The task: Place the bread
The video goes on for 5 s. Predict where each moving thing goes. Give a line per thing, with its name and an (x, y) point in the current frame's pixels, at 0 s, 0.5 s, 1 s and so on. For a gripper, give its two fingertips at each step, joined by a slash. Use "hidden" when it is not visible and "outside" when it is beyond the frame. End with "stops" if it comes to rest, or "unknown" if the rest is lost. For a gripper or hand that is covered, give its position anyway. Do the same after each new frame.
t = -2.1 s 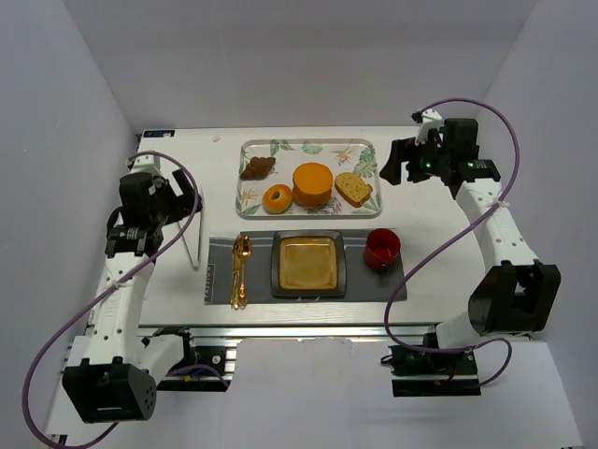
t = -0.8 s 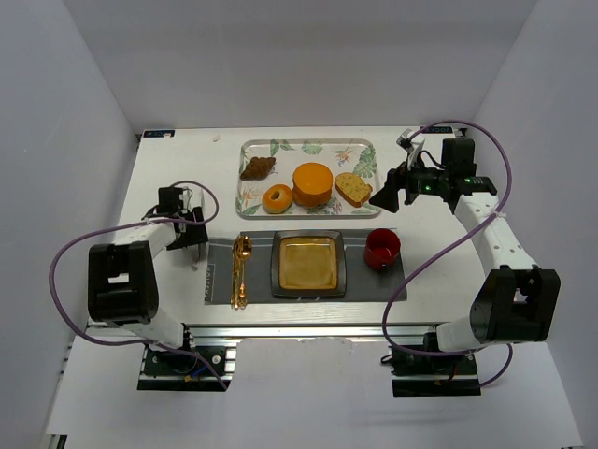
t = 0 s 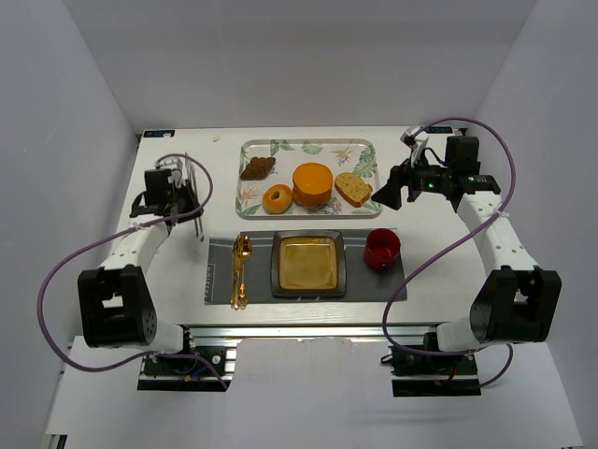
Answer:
metal tongs: (192, 195) (234, 170) (246, 168) (241, 173) (244, 179) (245, 180) (241, 174) (240, 177) (244, 178) stops
robot's left gripper: (195, 211)/(202, 209) (225, 187)/(236, 182) (238, 178)/(251, 177) (232, 183)/(245, 184) (234, 190)/(247, 192) (238, 196)/(245, 197) (237, 182)/(242, 182) (238, 186)/(242, 186) (238, 189)/(248, 190) (235, 188)/(249, 190) (234, 194)/(247, 197)

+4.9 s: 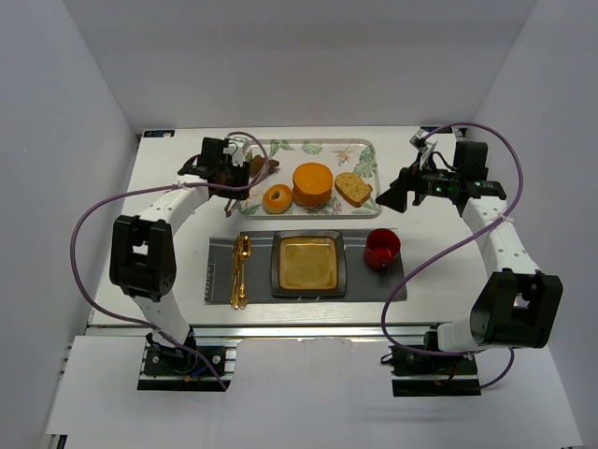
brown croissant: (263, 168) (263, 168) (262, 169) (262, 169) (262, 168) (260, 168) (260, 168) (261, 156) (292, 187) (318, 251) (320, 265)
metal tongs: (247, 182) (245, 181) (242, 178) (243, 181) (242, 178) (243, 179) (243, 178) (241, 171) (264, 204) (290, 253) (294, 262)
robot's left gripper: (234, 192)/(248, 195) (232, 191)/(246, 194) (229, 182)/(243, 185) (229, 186)/(243, 191) (228, 181)/(242, 187) (231, 186)/(240, 190) (233, 187)/(239, 189) (231, 175)/(237, 176) (242, 221)/(248, 224) (273, 267)/(278, 271) (272, 271)/(282, 277)

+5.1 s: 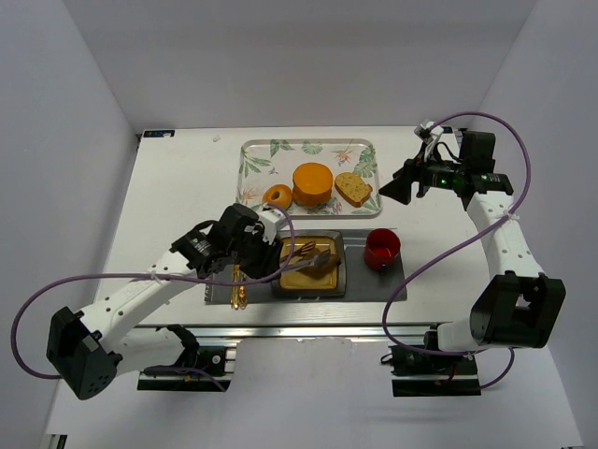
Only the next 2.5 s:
metal tongs: (293, 262) (294, 256) (285, 251) (232, 227) (174, 219) (184, 227)
robot's left gripper: (271, 268)/(281, 275) (272, 263)/(282, 270) (273, 266)/(285, 274) (222, 215)/(226, 215) (175, 234)/(184, 233) (167, 238)/(191, 236)
robot's right gripper: (379, 190)/(392, 176) (379, 190)/(392, 176) (379, 190)/(392, 177) (379, 191)/(392, 177) (379, 192)/(392, 177) (384, 191)/(404, 182)

